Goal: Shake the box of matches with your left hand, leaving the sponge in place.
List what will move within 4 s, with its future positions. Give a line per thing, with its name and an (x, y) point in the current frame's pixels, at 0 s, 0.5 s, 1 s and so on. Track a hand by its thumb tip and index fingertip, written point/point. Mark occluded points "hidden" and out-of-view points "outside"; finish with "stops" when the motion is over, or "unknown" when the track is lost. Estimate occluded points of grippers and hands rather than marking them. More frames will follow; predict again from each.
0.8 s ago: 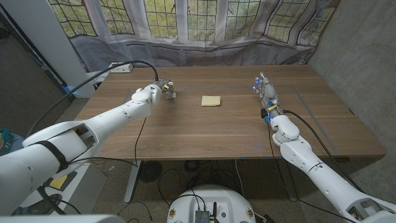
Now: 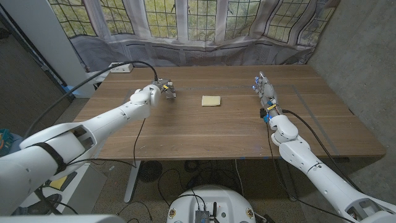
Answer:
left robot hand: (170, 97)/(174, 92) (175, 95)/(173, 84) (178, 88)/(172, 80) (181, 81)/(173, 75) (181, 75)/(176, 73) (175, 68)/(170, 70) (167, 66)/(165, 69) (159, 65)/(160, 69) (154, 64)/(157, 68)
right robot hand: (260, 72)/(256, 78) (260, 72)/(256, 78) (259, 72)/(254, 78) (259, 72)/(254, 78) (258, 72)/(253, 77) (257, 72)/(252, 77) (255, 71)/(250, 75) (253, 70)/(249, 74) (252, 69)/(248, 73)

